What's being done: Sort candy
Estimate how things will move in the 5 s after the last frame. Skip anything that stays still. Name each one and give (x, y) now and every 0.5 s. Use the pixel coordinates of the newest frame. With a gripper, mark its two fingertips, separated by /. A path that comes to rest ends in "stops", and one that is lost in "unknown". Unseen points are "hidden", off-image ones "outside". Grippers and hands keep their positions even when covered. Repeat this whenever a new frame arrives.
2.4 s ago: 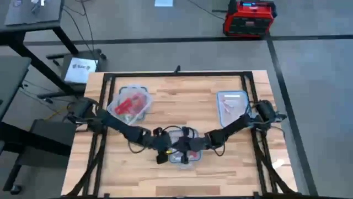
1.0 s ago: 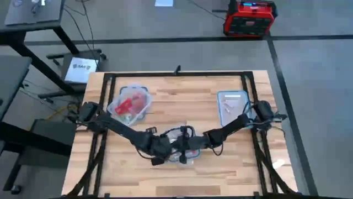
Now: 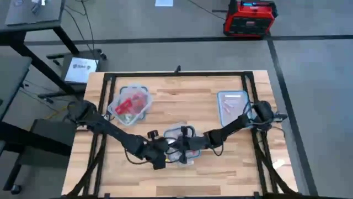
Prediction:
robot's left gripper: (166, 146)/(167, 149) (171, 143)/(172, 146) (172, 138)/(172, 141) (171, 138)/(172, 141) (165, 139)/(166, 143) (167, 138)/(168, 141) (185, 141)/(186, 145) (179, 144)/(180, 148) (177, 143)/(177, 147) (186, 142)/(186, 146) (193, 145)/(193, 148)
robot's right gripper: (171, 146)/(171, 146) (171, 146)/(171, 146) (171, 146)/(171, 146) (170, 147)/(170, 147) (170, 148)/(170, 148) (178, 145)/(178, 145) (203, 140)/(203, 140) (200, 139)/(200, 139) (197, 149)/(197, 149) (198, 145)/(198, 145) (197, 144)/(197, 144)

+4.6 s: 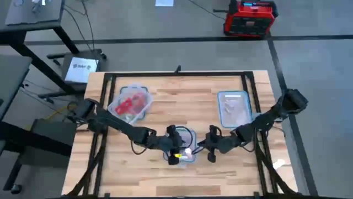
robot's left gripper: (187, 142)/(187, 146) (194, 145)/(194, 148) (194, 145)/(194, 149) (194, 145)/(194, 149) (194, 145)/(194, 149) (198, 146)/(198, 149) (172, 142)/(172, 146) (162, 142)/(162, 145) (169, 144)/(169, 147) (165, 147)/(166, 151) (172, 145)/(173, 149)
robot's right gripper: (197, 144)/(197, 144) (197, 144)/(197, 144) (200, 145)/(200, 145) (197, 145)/(197, 145) (192, 146)/(192, 146) (204, 137)/(204, 137) (186, 139)/(186, 139) (173, 144)/(173, 144) stops

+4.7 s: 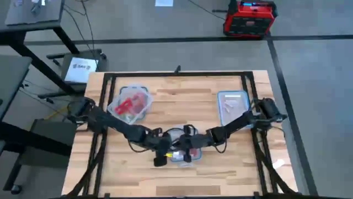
robot's left gripper: (169, 147)/(169, 151) (174, 143)/(174, 147) (162, 145)/(163, 149) (165, 137)/(166, 140) (174, 136)/(175, 140) (181, 147)/(182, 151) (166, 132)/(167, 136) (168, 133)/(169, 137) (172, 140)/(172, 143) (169, 141)/(169, 144) (177, 133)/(177, 137)
robot's right gripper: (174, 145)/(174, 145) (173, 146)/(173, 146) (173, 146)/(173, 146) (185, 143)/(185, 143) (190, 150)/(190, 150) (193, 139)/(193, 139) (181, 140)/(181, 140) (173, 136)/(173, 136) (175, 139)/(175, 139) (175, 141)/(175, 141) (190, 138)/(190, 138)

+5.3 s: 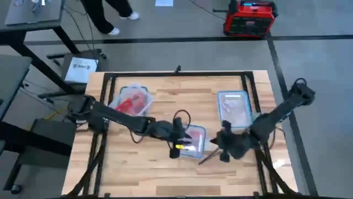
small candy container with blue-rimmed lid: (189, 140) (192, 140) (193, 141) (188, 152) (188, 157) (188, 153) (186, 151) (186, 149) (187, 146) (191, 143) (189, 142)
robot's left gripper: (192, 137)/(192, 141) (201, 141)/(200, 145) (202, 143)/(201, 147) (199, 144)/(198, 148) (200, 144)/(199, 147) (200, 141)/(200, 145) (187, 156)/(188, 159) (183, 156)/(184, 159) (180, 148)/(180, 152) (186, 143)/(187, 146) (194, 139)/(196, 143)
robot's right gripper: (210, 141)/(210, 141) (212, 146)/(212, 146) (210, 142)/(210, 142) (201, 144)/(201, 144) (202, 144)/(202, 144) (209, 137)/(209, 137) (208, 138)/(208, 138) (201, 144)/(201, 144) (200, 152)/(200, 152) (199, 149)/(199, 149) (206, 134)/(206, 134)

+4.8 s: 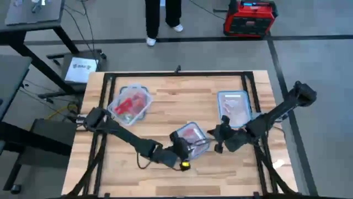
small candy container with blue-rimmed lid: (190, 142) (187, 142) (187, 142) (185, 139) (185, 140) (181, 140) (191, 121) (202, 101) stops
robot's left gripper: (194, 143)/(196, 147) (191, 137)/(192, 140) (193, 141)/(194, 144) (194, 142)/(195, 146) (195, 144)/(195, 147) (179, 129)/(180, 133) (147, 117)/(149, 120) (140, 109)/(143, 112) (133, 111)/(137, 116) (138, 111)/(142, 116) (141, 116)/(144, 121)
robot's right gripper: (207, 132)/(207, 132) (203, 143)/(203, 143) (204, 143)/(204, 143) (196, 143)/(196, 143) (205, 141)/(205, 141) (187, 143)/(187, 143) (185, 124)/(185, 124) (199, 99)/(199, 99) (199, 109)/(199, 109) (202, 110)/(202, 110) (202, 110)/(202, 110)

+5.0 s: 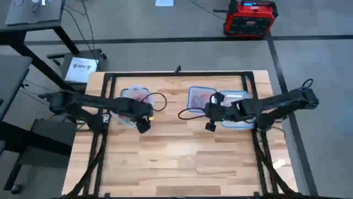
clear tub of red candy: (135, 108) (153, 127) (172, 146) (176, 153) stops
clear lid with teal rim: (134, 105) (136, 106) (138, 107) (138, 107) (138, 107) (138, 107) (141, 106) (147, 106) (153, 108) (161, 120) (165, 128)
robot's left gripper: (141, 116)/(144, 121) (144, 123)/(144, 123) (165, 161)/(165, 161) (168, 168)/(167, 170) (149, 140)/(149, 145) (148, 121)/(148, 125) (149, 122)/(149, 125) (151, 122)/(151, 122) (151, 121)/(151, 121) (149, 135)/(149, 135) (145, 146)/(145, 146)
robot's right gripper: (202, 110)/(202, 110) (205, 116)/(205, 116) (213, 127)/(213, 127) (214, 128)/(214, 128) (214, 126)/(214, 126) (209, 125)/(209, 125) (206, 127)/(206, 127) (206, 125)/(206, 125) (201, 117)/(201, 117) (190, 116)/(191, 109) (184, 116)/(184, 107)

